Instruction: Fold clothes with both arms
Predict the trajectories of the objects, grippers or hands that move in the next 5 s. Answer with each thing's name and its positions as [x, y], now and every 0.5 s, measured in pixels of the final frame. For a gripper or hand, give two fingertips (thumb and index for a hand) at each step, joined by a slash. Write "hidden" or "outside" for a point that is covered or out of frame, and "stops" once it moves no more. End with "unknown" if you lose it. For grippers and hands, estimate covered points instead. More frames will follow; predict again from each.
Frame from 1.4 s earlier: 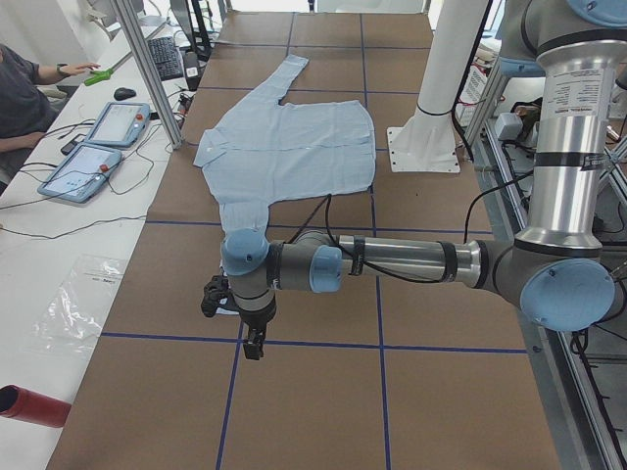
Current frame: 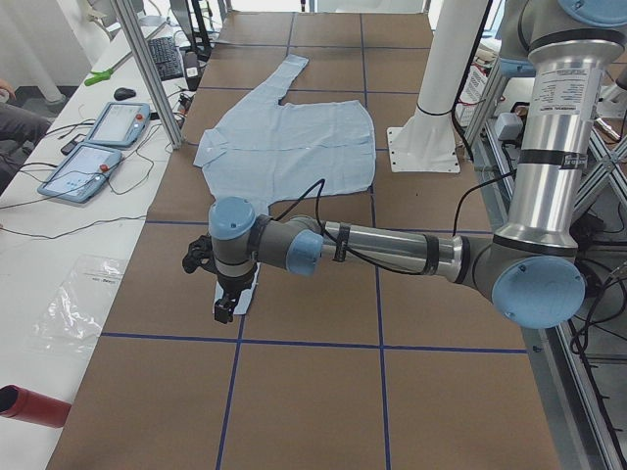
robot's left gripper: [229, 320]/[246, 290] [234, 301]/[251, 271] [231, 301]/[249, 272] [230, 300]/[248, 271] [230, 300]/[248, 271] [230, 300]/[248, 272] [230, 301]/[248, 272] [230, 302]/[248, 273] [230, 302]/[248, 273] [230, 307]/[248, 278] [231, 311]/[249, 282]
robot's right gripper: [305, 12]/[306, 5] [299, 29]/[298, 22] [300, 49]/[300, 42] [305, 60]/[305, 53] [306, 62]/[306, 55] [306, 62]/[306, 57] [306, 62]/[306, 59] [304, 59]/[304, 58] [298, 52]/[298, 51] [283, 57]/[283, 57] [270, 77]/[270, 77]

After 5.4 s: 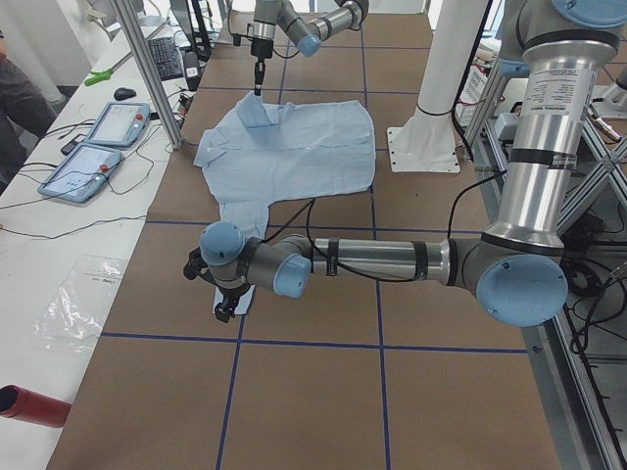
hand on the right: outside outside outside outside outside outside outside outside outside [13, 73]/[18, 77] [10, 86]/[15, 90]
robot's left gripper: [232, 313]/[249, 284] [232, 314]/[249, 285] [229, 313]/[247, 283] [229, 312]/[246, 282] [230, 312]/[240, 282] [241, 315]/[243, 289] [246, 314]/[247, 292] [247, 316]/[248, 299] [245, 316]/[246, 301] [244, 313]/[245, 303] [244, 306]/[244, 306]
robot's right gripper: [258, 92]/[258, 92] [261, 122]/[261, 122] [272, 150]/[271, 149] [274, 161]/[272, 150] [274, 149]/[275, 137] [274, 126]/[276, 112] [279, 105]/[278, 92] stops

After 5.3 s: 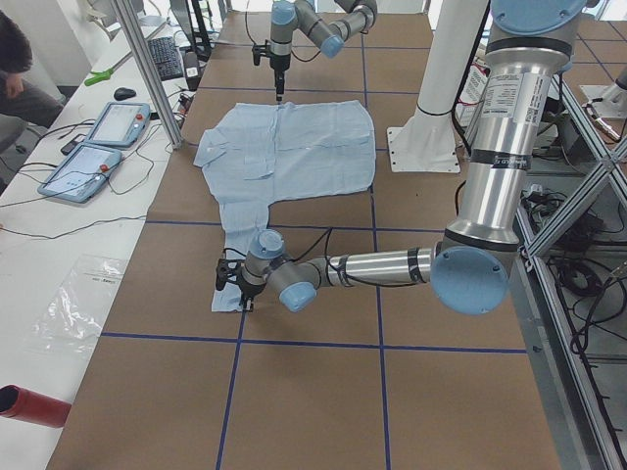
light blue shirt: [278, 161] [279, 160] [280, 157] [283, 153] stops
hand on the right: [8, 94]/[13, 98] [13, 126]/[19, 132] outside outside outside outside [26, 131]/[36, 135] [25, 117]/[29, 118] [22, 93]/[18, 89] [20, 71]/[8, 63] [21, 66]/[9, 58]
robot's left gripper: [241, 299]/[241, 298] [234, 262]/[235, 261] [235, 190]/[235, 190] [257, 134]/[257, 134] [256, 108]/[256, 108] [256, 97]/[256, 97] [258, 97]/[258, 97] [263, 102]/[263, 101] [282, 98]/[275, 90] [284, 114]/[273, 96] [299, 132]/[290, 113]
robot's right gripper: [281, 99]/[279, 86] [284, 88]/[282, 75] [287, 75]/[283, 62] [290, 61]/[284, 50] [292, 57]/[286, 47] [292, 57]/[287, 47] [291, 58]/[286, 47] [291, 58]/[286, 48] [290, 59]/[285, 49] [289, 59]/[284, 49] [297, 63]/[294, 53]

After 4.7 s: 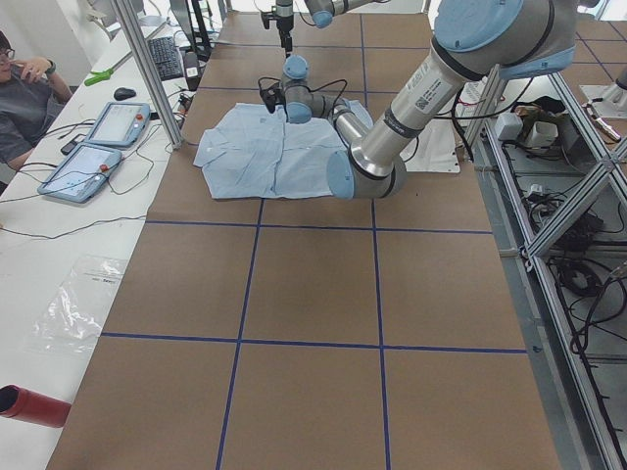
hand on the right: [23, 71]/[11, 63] [19, 62]/[8, 54] [15, 53]/[5, 46] [16, 49]/[9, 40] [17, 45]/[11, 35] [19, 41]/[11, 31] [50, 47]/[53, 42] [81, 53]/[94, 54] [93, 69]/[104, 65] [97, 76]/[108, 70] [89, 71]/[100, 67]
robot's left gripper: [289, 123]/[279, 104] [306, 137]/[298, 117] [320, 145]/[315, 124] [323, 148]/[319, 127] [323, 150]/[319, 128] [323, 150]/[319, 129] [323, 150]/[319, 129] [323, 150]/[319, 129] [323, 150]/[319, 129] [325, 159]/[321, 139] [350, 181]/[345, 163]
robot's right gripper: [289, 58]/[286, 48] [307, 70]/[304, 62] [330, 86]/[328, 78] [347, 100]/[345, 91] [351, 106]/[349, 96] [353, 107]/[351, 99] [354, 107]/[353, 100] [355, 106]/[354, 102] [355, 105]/[355, 103] [355, 101]/[355, 101] [351, 98]/[351, 98]

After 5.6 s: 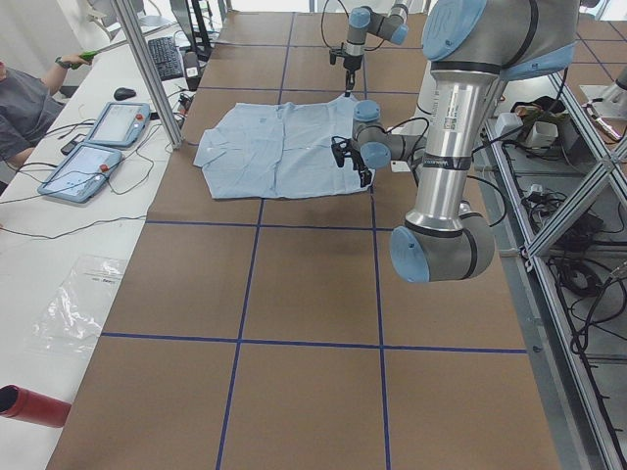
light blue shirt: [286, 149] [286, 149] [285, 149] [284, 149] [282, 149] [280, 149] [279, 149] [278, 149] [274, 149] [269, 149] [263, 149]
green-handled grabber stick: [113, 47] [110, 45] [107, 44] [107, 40] [110, 34] [112, 29] [108, 23] [97, 16] [94, 20] [93, 28] [89, 34]
hand on the right: [79, 66]/[91, 63] [82, 67]/[92, 63] [85, 69]/[93, 64] [87, 65]/[94, 61] [89, 55]/[96, 54] [91, 45]/[98, 47] [89, 38]/[97, 40] [84, 33]/[92, 35] [80, 35]/[89, 35] [77, 39]/[87, 38] [73, 40]/[83, 40]
robot's left gripper: [362, 186]/[356, 170] [362, 191]/[356, 177] [367, 194]/[361, 182] [365, 192]/[362, 185] [363, 185]/[363, 185] [357, 185]/[357, 185] [354, 185]/[354, 185] [354, 178]/[354, 178] [349, 175]/[349, 175] [341, 163]/[341, 163] [322, 162]/[322, 162]
robot's right gripper: [348, 97]/[348, 97] [347, 96]/[347, 96] [347, 96]/[347, 96] [346, 96]/[346, 96] [345, 95]/[345, 95] [339, 93]/[339, 93] [335, 89]/[335, 89] [333, 87]/[333, 87] [328, 84]/[328, 84] [320, 81]/[320, 81] [302, 75]/[302, 75]

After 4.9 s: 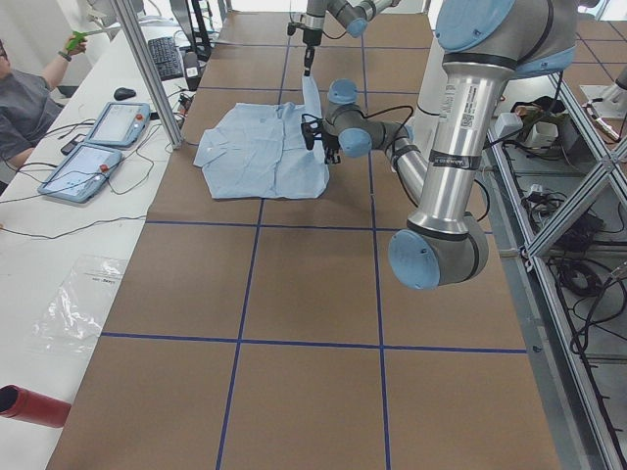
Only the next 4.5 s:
light blue shirt: [265, 149] [258, 149] [252, 149] [248, 149] stops
green-handled grabber stick: [93, 33] [80, 37] [77, 43] [71, 44] [62, 39] [55, 34] [49, 38] [45, 43] stops
hand on the right: [75, 41]/[85, 40] [68, 39]/[79, 40] [68, 44]/[79, 46] [63, 43]/[74, 45] [53, 34]/[63, 34] [44, 24]/[54, 26] [35, 26]/[44, 26] [28, 31]/[37, 28] stops
robot's left gripper: [328, 163]/[328, 163] [297, 156]/[297, 156] [258, 157]/[258, 157] [225, 166]/[225, 166] [211, 176]/[211, 176] [210, 180]/[210, 180] [211, 181]/[210, 178] [215, 186]/[207, 167] [218, 182]/[209, 162] [220, 181]/[211, 160]
robot's right gripper: [309, 77]/[309, 76] [283, 72]/[283, 72] [260, 70]/[260, 70] [248, 76]/[248, 76] [242, 80]/[242, 80] [237, 84]/[237, 84] [237, 89]/[238, 88] [237, 91]/[243, 84] [259, 98]/[265, 89] [272, 105]/[276, 96]

